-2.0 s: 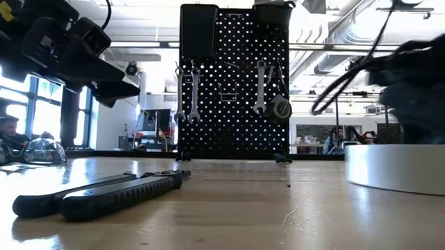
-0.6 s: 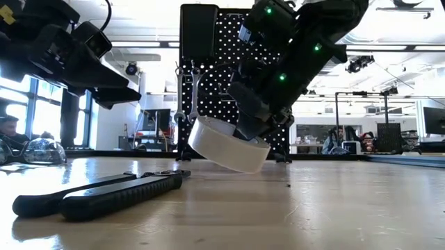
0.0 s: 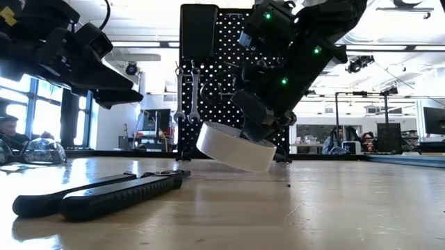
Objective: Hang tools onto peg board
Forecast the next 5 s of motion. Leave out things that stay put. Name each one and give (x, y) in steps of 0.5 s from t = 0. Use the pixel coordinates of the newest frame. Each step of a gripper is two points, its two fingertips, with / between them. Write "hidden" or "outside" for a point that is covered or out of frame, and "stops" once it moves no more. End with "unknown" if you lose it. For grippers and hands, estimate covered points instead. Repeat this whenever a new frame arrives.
white tape roll: (236, 147) (223, 121) (227, 83) (232, 79) (229, 82) (230, 83) (231, 85) (232, 87) (232, 89) (233, 92) (233, 95)
robot's left gripper: (142, 97)/(132, 87) (150, 86)/(147, 75) (172, 105)/(174, 97) (203, 114)/(210, 104) (221, 108)/(229, 96) (220, 108)/(228, 95) (219, 111)/(228, 98) (219, 111)/(227, 102) (218, 111)/(225, 103) (216, 113)/(224, 105) (217, 115)/(225, 108)
robot's right gripper: (238, 155)/(241, 154) (226, 121)/(230, 118) (234, 71)/(238, 67) (239, 72)/(243, 68) (235, 73)/(239, 69) (235, 77)/(239, 73) (235, 78)/(239, 75) (237, 81)/(241, 77) (238, 83)/(242, 79) (238, 86)/(242, 82) (240, 88)/(244, 84)

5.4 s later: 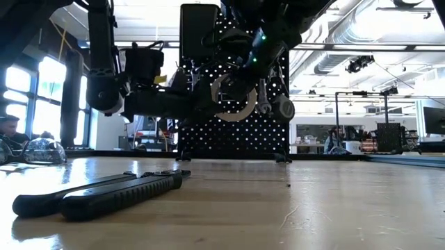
robot's left gripper: (213, 116)/(222, 110) (215, 116)/(223, 110) (216, 114)/(223, 109) (214, 114)/(221, 109) (215, 114)/(222, 108) (215, 114)/(223, 108) (216, 114)/(223, 108) (216, 113)/(223, 107) (221, 114)/(227, 108) (217, 114)/(223, 108) (214, 107)/(220, 101)
robot's right gripper: (239, 91)/(246, 83) (238, 92)/(245, 84) (238, 92)/(245, 85) (234, 92)/(242, 84) (233, 92)/(243, 83) (233, 92)/(242, 83) (233, 84)/(243, 76) (238, 86)/(248, 79) (237, 85)/(247, 77) (243, 78)/(252, 70) (243, 81)/(252, 74)

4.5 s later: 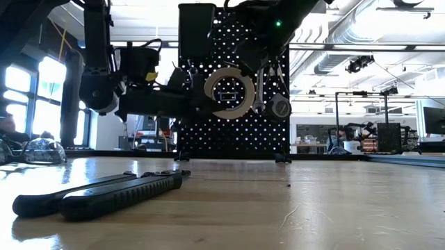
robot's left gripper: (217, 114)/(223, 108) (214, 107)/(220, 101) (215, 107)/(222, 102) (208, 112)/(218, 107) (204, 113)/(214, 108) (202, 119)/(212, 115) (195, 125)/(204, 119) (184, 134)/(190, 129) (169, 124)/(170, 115) (145, 128)/(136, 116) (138, 123)/(127, 115)
robot's right gripper: (243, 78)/(252, 70) (243, 81)/(252, 74) (243, 81)/(252, 74) (242, 82)/(251, 75) (242, 82)/(251, 75) (244, 80)/(253, 72) (243, 78)/(252, 70) (245, 68)/(253, 59) (255, 64)/(262, 55) (258, 71)/(262, 68) (252, 100)/(255, 98)

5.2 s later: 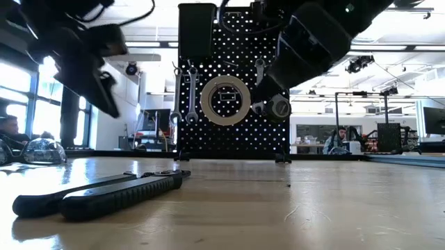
clear safety glasses: (29, 151) (29, 151) (28, 151) (42, 146) (84, 92) hidden hidden hidden hidden hidden (201, 1)
robot's left gripper: (120, 116)/(110, 111) (44, 129)/(40, 126) (34, 158)/(29, 158) (55, 154)/(55, 154) (118, 98)/(117, 97) outside outside outside outside outside outside
robot's right gripper: (251, 108)/(254, 106) (255, 120)/(256, 116) (253, 118)/(254, 114) (252, 117)/(254, 114) (253, 118)/(255, 115) (254, 118)/(255, 115) (252, 116)/(254, 114) (252, 114)/(255, 112) (253, 114)/(256, 111) stops

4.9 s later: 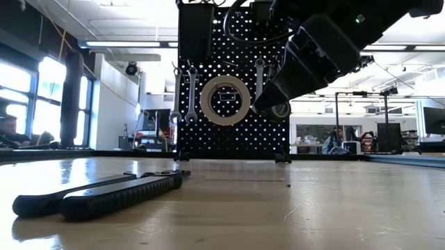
robot's left gripper: outside outside outside outside outside outside (190, 1)/outside (191, 5)/outside outside outside outside
robot's right gripper: (255, 114)/(257, 112) (257, 129)/(259, 125) (250, 99)/(259, 94) (250, 67)/(259, 66) (250, 43)/(262, 44) outside outside outside outside outside (230, 1)/(237, 6)

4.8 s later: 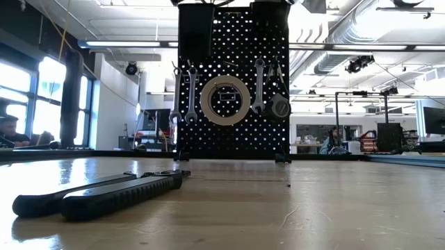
clear safety glasses: (206, 1) (209, 1) (210, 1) (212, 1) (216, 1) (218, 1) (216, 0) (209, 0) (208, 3) (207, 9) (206, 17)
robot's left gripper: outside outside outside outside outside outside outside outside (193, 0)/outside stops
robot's right gripper: outside/(243, 1) (225, 12)/(232, 16) outside/(224, 2) outside outside outside outside outside outside outside outside/(215, 4)

